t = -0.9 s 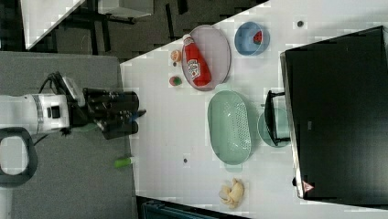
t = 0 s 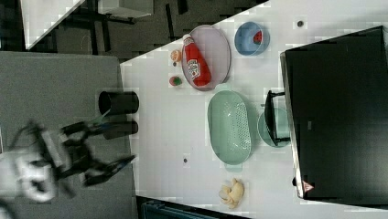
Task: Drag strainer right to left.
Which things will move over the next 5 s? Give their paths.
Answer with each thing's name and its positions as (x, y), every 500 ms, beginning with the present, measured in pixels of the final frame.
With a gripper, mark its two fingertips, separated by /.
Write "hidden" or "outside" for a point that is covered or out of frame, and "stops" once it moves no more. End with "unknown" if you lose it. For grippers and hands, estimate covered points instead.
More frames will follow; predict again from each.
green oval strainer: (229, 128) (229, 128) (229, 128) (228, 128) (220, 130) (211, 132) (196, 129) (183, 128) (173, 130) (164, 131) (159, 132)
robot gripper: (120, 124)/(135, 157) (157, 122)/(168, 152) (194, 121)/(200, 148) (225, 120)/(228, 144) (216, 122)/(219, 146) (207, 125)/(210, 147) (195, 122)/(198, 144) (183, 121)/(185, 141) (170, 123)/(171, 143) (163, 125)/(164, 144) (151, 129)/(153, 145)

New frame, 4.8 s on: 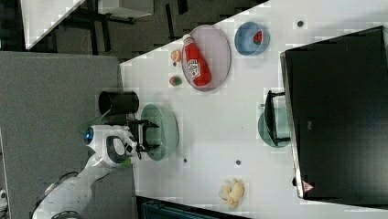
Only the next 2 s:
robot gripper: (159, 126)/(160, 145) (138, 132)/(141, 145) (120, 135)/(127, 144) (140, 120)/(156, 146) (153, 109)/(175, 148)

